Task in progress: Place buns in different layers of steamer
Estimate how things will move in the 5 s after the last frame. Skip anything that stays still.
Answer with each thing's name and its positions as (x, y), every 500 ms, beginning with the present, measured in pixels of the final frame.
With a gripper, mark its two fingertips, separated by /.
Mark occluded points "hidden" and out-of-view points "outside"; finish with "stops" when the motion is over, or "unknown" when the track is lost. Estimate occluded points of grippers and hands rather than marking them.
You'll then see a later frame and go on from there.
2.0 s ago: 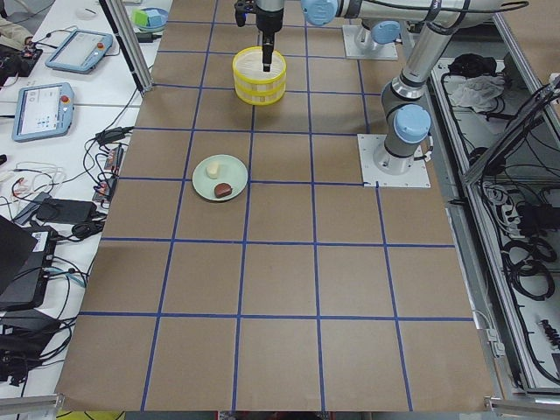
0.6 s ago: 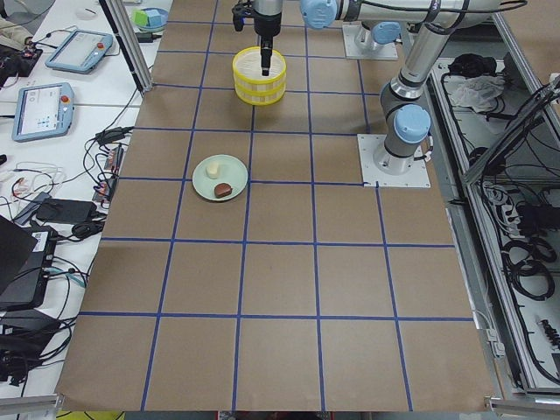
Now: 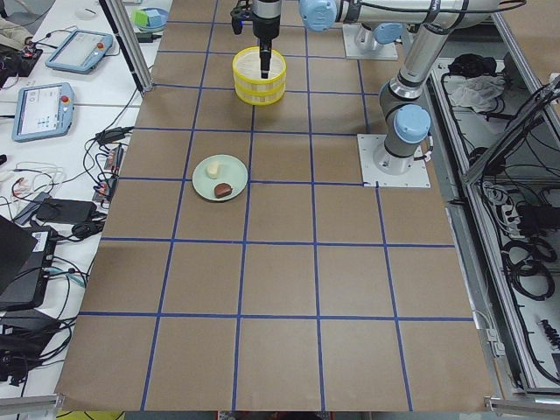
white bun: (213, 169) (213, 169) (213, 169) (213, 169) (213, 169) (213, 169) (213, 169) (213, 169) (212, 162) (210, 144) (208, 126)
yellow steamer layer: (259, 69) (259, 69) (259, 69) (259, 69) (259, 69) (259, 69) (265, 44) (272, 18) (277, 2) stops
robot's left gripper: (265, 79)/(265, 61) (252, 107)/(251, 89) (230, 130)/(234, 112) (222, 153)/(233, 136) (215, 165)/(230, 150) (206, 169)/(224, 156) (204, 176)/(224, 164) (205, 177)/(223, 166) (208, 174)/(215, 170) (208, 167)/(209, 166) (207, 138)/(208, 138)
robot's right gripper: outside (258, 39)/(260, 26) (260, 53)/(261, 42) (260, 56)/(261, 48) (261, 54)/(261, 52) (261, 52)/(261, 51) (264, 31)/(264, 30) outside outside stops

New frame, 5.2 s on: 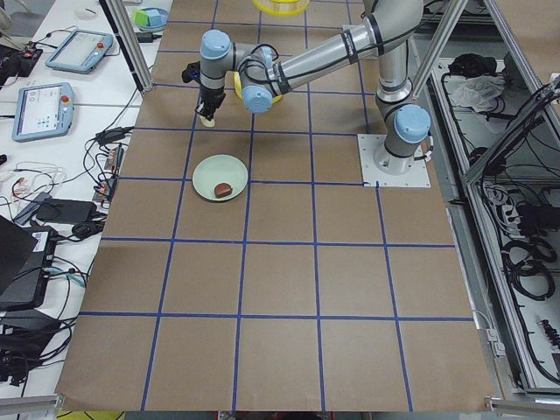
white bun: (207, 119) (219, 89) (228, 77) (237, 77) (246, 78) (250, 78) (250, 78) hidden hidden hidden hidden
yellow steamer layer: (281, 0) (281, 0) (281, 0) (281, 0) (281, 0) (280, 0) (279, 0) (272, 13) (259, 39) (255, 55) (255, 63)
robot's left gripper: (209, 121)/(210, 120) (222, 86)/(222, 85) (234, 73)/(235, 72) (248, 71)/(249, 70) (247, 72)/(253, 65) (241, 75)/(253, 62) (237, 83)/(247, 70) (224, 112)/(232, 96) (223, 137)/(226, 119) (226, 155)/(227, 137) (227, 171)/(225, 153)
robot's right gripper: outside outside outside outside outside outside outside outside (259, 23)/(259, 22) (256, 41)/(256, 40) (257, 48)/(257, 47)

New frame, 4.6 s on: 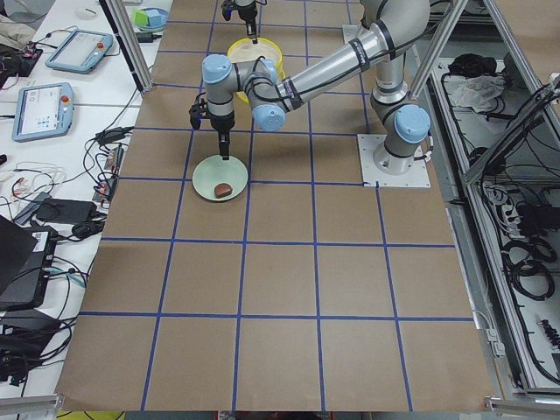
brown bun: (223, 190) (223, 190) (223, 190) (223, 190) (223, 190) (223, 190) (221, 187) (215, 167) (222, 136) (235, 101) (248, 66)
robot's left gripper: (226, 159)/(227, 141) (228, 176)/(225, 158) (230, 187)/(225, 169) (229, 193)/(223, 176) (228, 194)/(223, 181) (225, 195)/(222, 183) (222, 188)/(222, 186) (215, 164)/(214, 163) (215, 114)/(215, 113) (232, 73)/(233, 71) (251, 62)/(251, 61)
robot's right gripper: (256, 44)/(256, 43) (257, 49)/(257, 48) (257, 52)/(257, 51) (259, 52)/(259, 51) (260, 53)/(260, 52) (259, 49)/(259, 39) (269, 17)/(269, 3) outside outside stops

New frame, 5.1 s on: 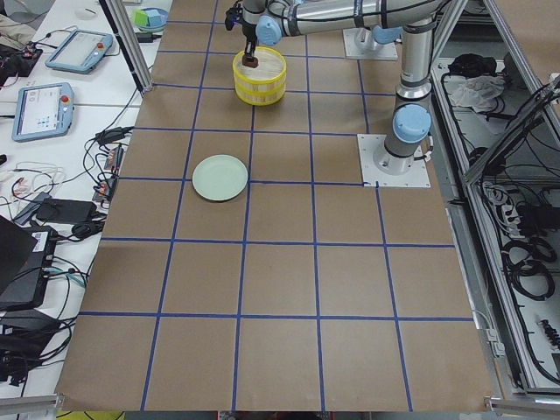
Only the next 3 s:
brown bun: (250, 61) (256, 69) (263, 76) stops
robot's left gripper: (252, 62)/(252, 60) (253, 62)/(257, 49) (250, 60)/(255, 44) (237, 60)/(242, 44) (246, 63)/(249, 47) (257, 63)/(258, 47) (259, 59)/(259, 42)

